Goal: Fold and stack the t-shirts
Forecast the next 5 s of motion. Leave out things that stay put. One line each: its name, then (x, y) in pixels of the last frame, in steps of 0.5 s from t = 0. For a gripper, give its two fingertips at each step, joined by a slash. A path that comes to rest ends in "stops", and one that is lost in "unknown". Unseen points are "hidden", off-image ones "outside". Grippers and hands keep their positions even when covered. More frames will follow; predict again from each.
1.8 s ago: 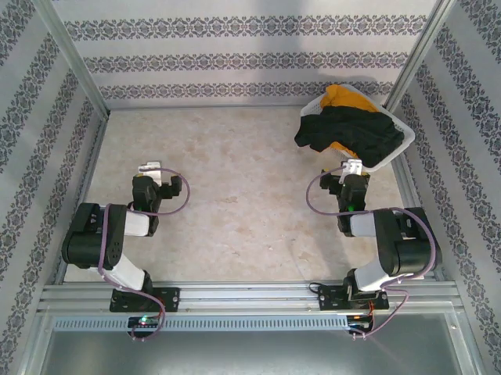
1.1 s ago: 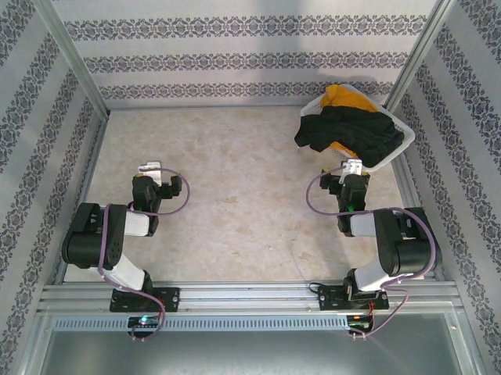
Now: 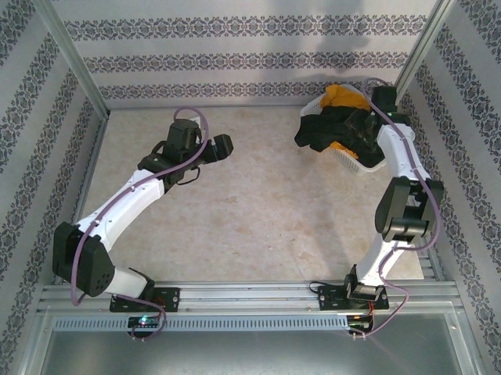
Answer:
black t-shirt: (350, 133) (348, 132) (359, 103) (301, 87) (226, 125) (239, 176) (253, 181) (258, 183) (224, 182) (193, 189) (191, 188)
robot's left gripper: (206, 149)/(228, 144) (210, 149)/(227, 145) (206, 154)/(221, 150) (191, 158)/(207, 152) (153, 164)/(170, 153) (176, 174)/(191, 164) (207, 203)/(220, 191) (230, 191)/(230, 191) (177, 145)/(177, 145) (152, 162)/(163, 150) (146, 232)/(156, 219)
robot's right gripper: (353, 124)/(367, 137) (349, 129)/(350, 129) (376, 55)/(377, 56) outside (235, 55)/(235, 55) (277, 175)/(277, 176) (307, 195)/(307, 195) (318, 192)/(319, 193) (239, 218)/(242, 217) (229, 194)/(243, 195) (248, 181)/(260, 185)

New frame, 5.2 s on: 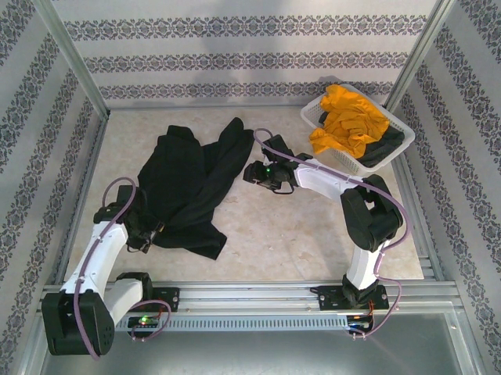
black t-shirt: (191, 188) (191, 188) (191, 188) (188, 184) (187, 184) (188, 183) (183, 184) (171, 187) (172, 186) (195, 175) (209, 175)
robot's left gripper: (151, 243)/(159, 231) (152, 246)/(161, 233) (155, 242)/(162, 230) (139, 227)/(139, 226) (131, 225)/(131, 225) (128, 218)/(129, 218) (111, 207)/(111, 207) (105, 210)/(105, 210) (110, 207)/(110, 206) (117, 190)/(117, 190) (118, 196)/(118, 196)
robot's right gripper: (247, 178)/(258, 183) (246, 178)/(258, 182) (247, 178)/(258, 182) (249, 175)/(260, 180) (239, 163)/(247, 168) (251, 158)/(251, 159) (266, 143)/(270, 146) (240, 156)/(251, 159) (246, 161)/(246, 161) (284, 134)/(284, 134) (311, 184)/(311, 184)

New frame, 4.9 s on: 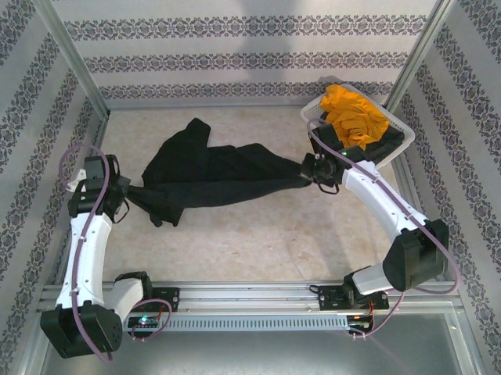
black t-shirt: (209, 174) (210, 178) (212, 178) (213, 183) (214, 185) (213, 185) (210, 181) (204, 172) (225, 138) (236, 165) (191, 95)
robot's left gripper: (116, 189)/(116, 189) (121, 200)/(121, 200) (117, 199)/(117, 198) (118, 201)/(118, 201) (118, 200)/(118, 200) (118, 200)/(118, 199) (118, 200)/(118, 199) (126, 175)/(127, 175) (91, 133)/(91, 133) (90, 119)/(90, 118) (78, 78)/(78, 77)
robot's right gripper: (309, 174)/(310, 174) (303, 181)/(304, 181) (315, 190)/(316, 191) (305, 190)/(309, 193) (311, 200)/(318, 207) (299, 211)/(305, 220) (295, 209)/(299, 216) (302, 149)/(302, 150) (343, 90)/(344, 91) (343, 76)/(344, 76) (307, 38)/(307, 38)

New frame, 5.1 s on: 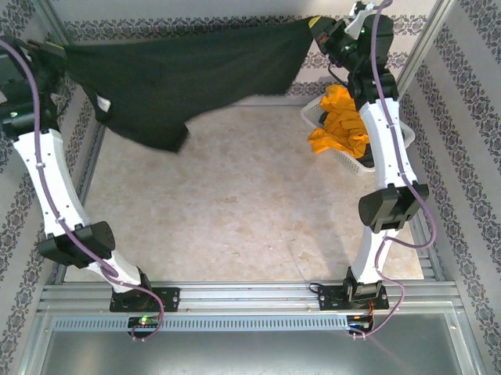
black t-shirt: (179, 76) (193, 116) (208, 156) (214, 168) (218, 174) (225, 180) (225, 180) (225, 180) (224, 180) (219, 182) (215, 187)
robot's left gripper: (57, 52)/(57, 52) (95, 159)/(96, 152) (137, 215)/(142, 202) (160, 211)/(163, 204) (161, 233)/(165, 225) (149, 247)/(154, 240) (164, 262)/(174, 254) (171, 273)/(182, 265) (174, 259)/(174, 259) (153, 254)/(153, 253) (147, 257)/(147, 257)
robot's right gripper: (314, 24)/(314, 24) (318, 120)/(319, 122) (308, 167)/(318, 175) (295, 174)/(300, 177) (301, 187)/(307, 191) (310, 207)/(317, 213) (309, 181)/(321, 188) (309, 184)/(321, 191) (320, 197)/(331, 205) (328, 213)/(336, 220) (317, 226)/(326, 233)

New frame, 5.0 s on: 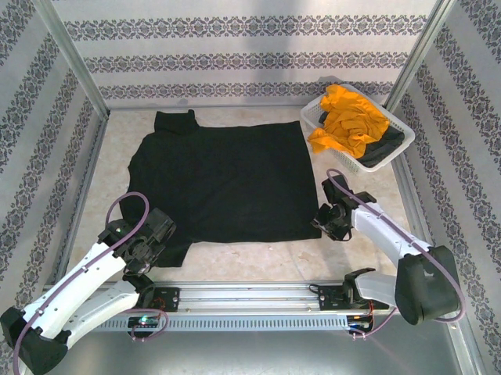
black t-shirt: (215, 187) (215, 187) (215, 186) (220, 174) (219, 167) (218, 166) (218, 166) (221, 168) (227, 194) stops
robot's left gripper: (147, 257)/(147, 257) (147, 257)/(147, 257) (146, 244)/(146, 244) (152, 193)/(152, 193) (149, 166)/(149, 165) (140, 173)/(152, 162) (136, 216)/(144, 204) (139, 209)/(139, 209) (138, 234)/(139, 232) (151, 217)/(157, 205) (173, 225)/(179, 213)
robot's right gripper: (318, 226)/(326, 232) (315, 235)/(322, 240) (317, 228)/(318, 228) (312, 193)/(313, 194) (307, 174)/(307, 175) (305, 166)/(315, 175) (307, 195)/(318, 204) (315, 199)/(315, 200) (327, 231)/(327, 232) (325, 202)/(330, 206) (315, 198)/(319, 202)

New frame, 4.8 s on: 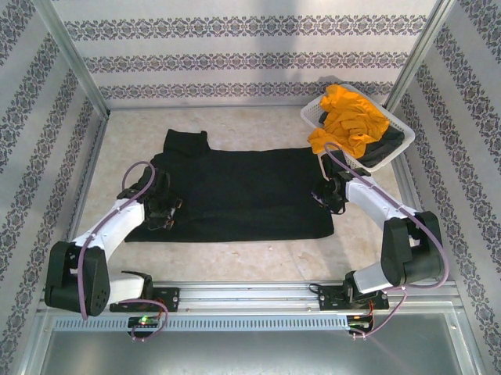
black t-shirt: (228, 195) (228, 195) (228, 195) (229, 195) (229, 195) (225, 207) (223, 213) stops
robot's left gripper: (172, 220)/(178, 207) (176, 227)/(181, 217) (187, 195)/(187, 194) (204, 187)/(207, 186) (177, 193)/(185, 188) (158, 230)/(163, 224) (147, 225)/(154, 217) (151, 151)/(161, 144) (157, 150)/(168, 145) (170, 146)/(171, 146) (167, 147)/(167, 147)
robot's right gripper: (316, 200)/(321, 204) (304, 193)/(309, 198) (300, 189)/(305, 194) (300, 190)/(305, 194) (304, 202)/(308, 205) (306, 217)/(311, 221) (299, 225)/(308, 230) (285, 162)/(294, 167) (289, 157)/(299, 163) (298, 166)/(307, 173) (305, 163)/(315, 170)

